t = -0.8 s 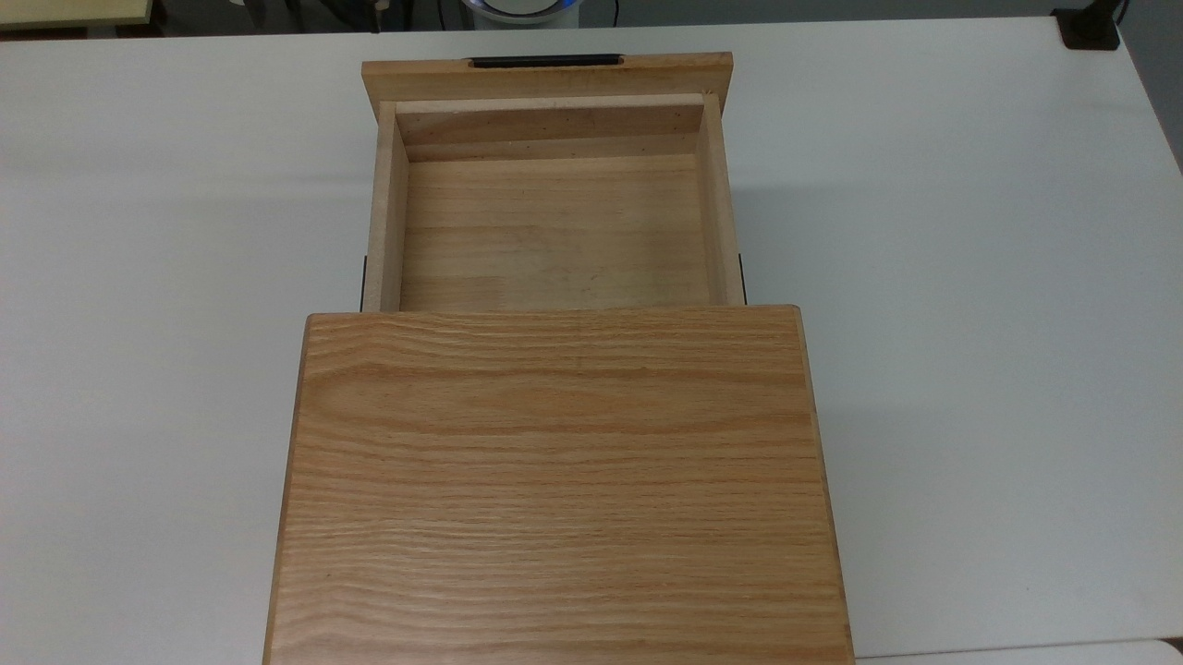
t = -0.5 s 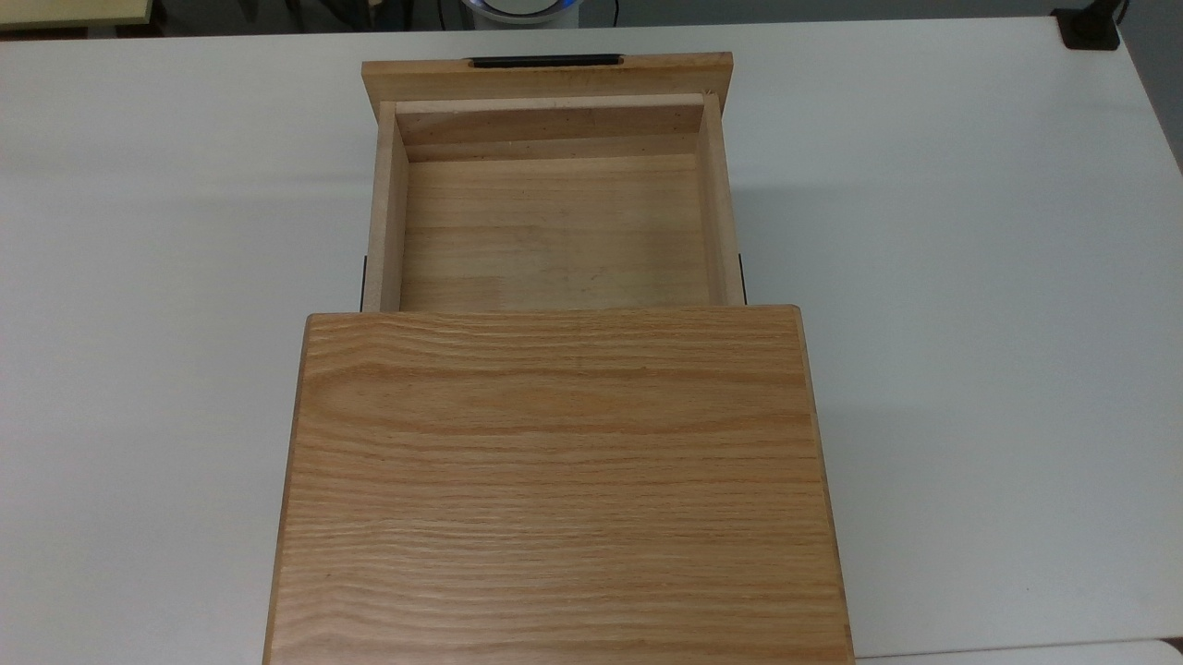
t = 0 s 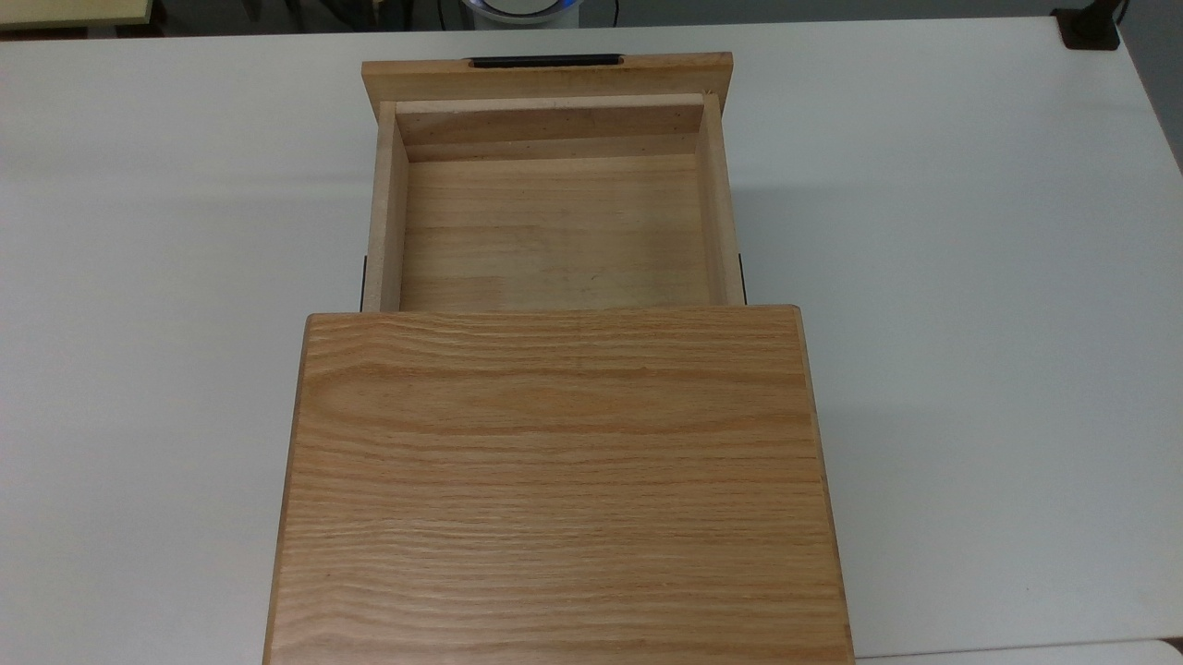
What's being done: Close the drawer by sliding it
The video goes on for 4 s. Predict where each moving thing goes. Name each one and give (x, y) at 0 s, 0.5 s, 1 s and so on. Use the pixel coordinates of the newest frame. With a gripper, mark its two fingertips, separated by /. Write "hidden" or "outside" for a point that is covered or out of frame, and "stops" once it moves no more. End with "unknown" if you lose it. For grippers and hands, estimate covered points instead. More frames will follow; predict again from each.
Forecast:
wooden drawer with black handle: (551, 211) (551, 211) (551, 211) (551, 211) (551, 219) (553, 273) (555, 380) (555, 455) (555, 469)
black robot gripper: outside outside outside outside (566, 56)/(575, 56) (575, 125)/(587, 125) (576, 239)/(588, 239) (548, 306)/(573, 306) (464, 217)/(497, 219)

